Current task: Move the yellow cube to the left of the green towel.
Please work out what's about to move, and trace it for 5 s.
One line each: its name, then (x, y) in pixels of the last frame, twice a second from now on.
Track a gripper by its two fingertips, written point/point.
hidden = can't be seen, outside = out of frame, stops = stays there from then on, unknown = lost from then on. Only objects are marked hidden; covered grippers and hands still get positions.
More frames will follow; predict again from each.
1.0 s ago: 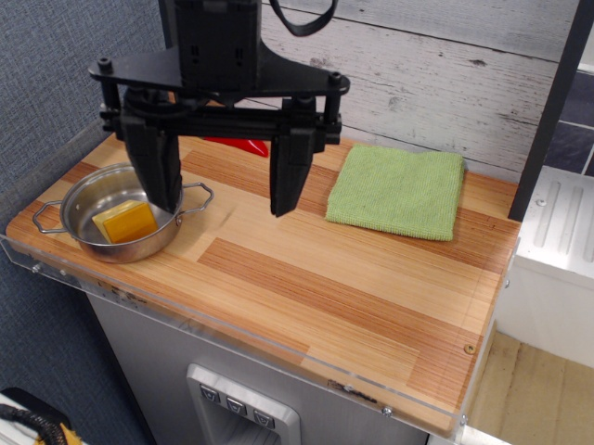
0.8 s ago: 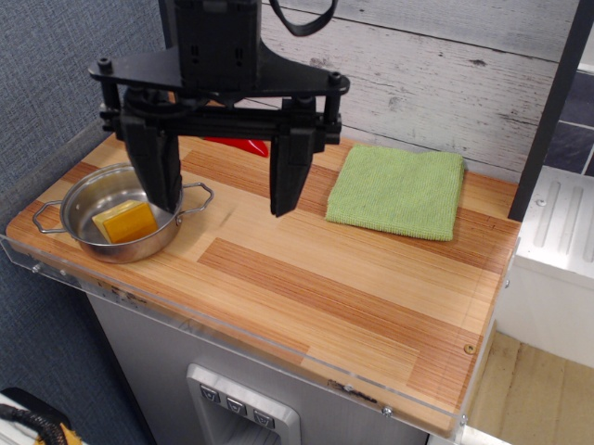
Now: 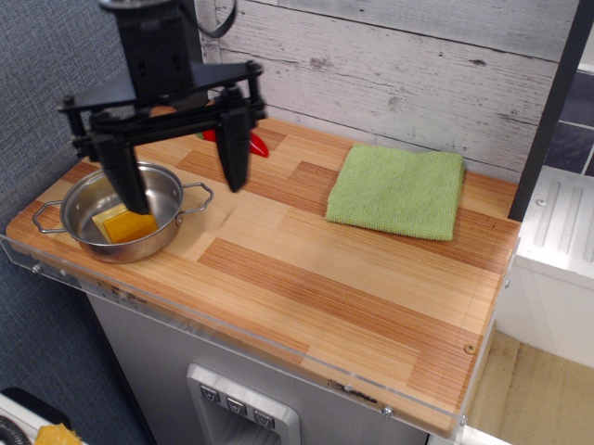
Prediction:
yellow cheese wedge: (125, 222) (125, 222) (125, 222) (126, 222) (127, 221) (129, 220) (129, 222) (125, 217) (117, 189) (171, 151) (229, 141)
black robot gripper: (143, 214)/(236, 192) (123, 215)/(197, 180) (110, 223)/(169, 184) (103, 233)/(162, 195) (110, 235)/(167, 199) (107, 243)/(164, 210) (112, 248)/(166, 221) (109, 243)/(162, 216) (98, 213)/(152, 182) (163, 178)/(206, 138) (228, 168)/(262, 124)

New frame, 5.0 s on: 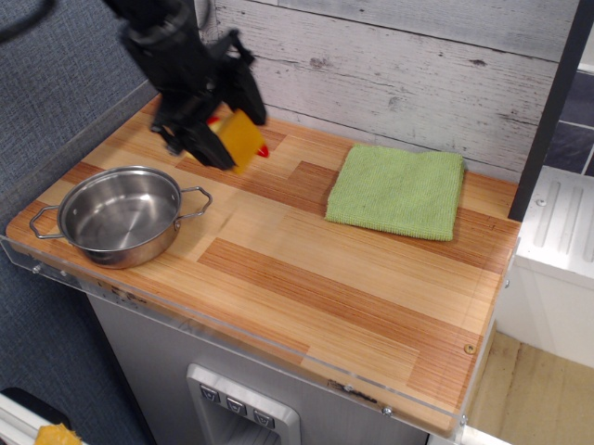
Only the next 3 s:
yellow cheese wedge: (229, 141) (248, 163) (266, 184) (269, 191) stops
black robot gripper: (228, 168)/(262, 124) (247, 186)/(281, 147) (266, 205)/(301, 171) (263, 203)/(304, 167) (245, 185)/(292, 150) (199, 152)/(260, 128) (170, 139)/(244, 132)

